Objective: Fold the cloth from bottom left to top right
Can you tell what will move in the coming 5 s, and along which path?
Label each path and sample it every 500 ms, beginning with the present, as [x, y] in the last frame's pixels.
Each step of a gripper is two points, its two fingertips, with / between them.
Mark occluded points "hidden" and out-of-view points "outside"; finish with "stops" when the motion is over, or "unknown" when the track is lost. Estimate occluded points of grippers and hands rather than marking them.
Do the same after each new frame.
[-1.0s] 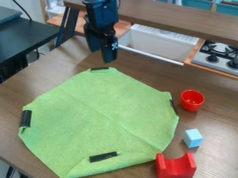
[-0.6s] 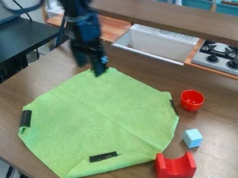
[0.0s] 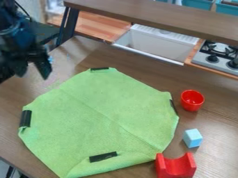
green cloth with black tape: [97, 122] [97, 122] [97, 122] [97, 122] [94, 121] [84, 120] [75, 119] [70, 118] [84, 120] [95, 119] [102, 114]
black robot gripper: [46, 79]/[21, 77] [25, 92]/[0, 94] [25, 106]/[2, 115] [35, 111]/[8, 122] [36, 112]/[13, 121] [25, 106]/[9, 113] [13, 100]/[4, 104] [12, 94]/[10, 96] [60, 91]/[55, 94] [103, 90]/[97, 93] [130, 92]/[123, 94]

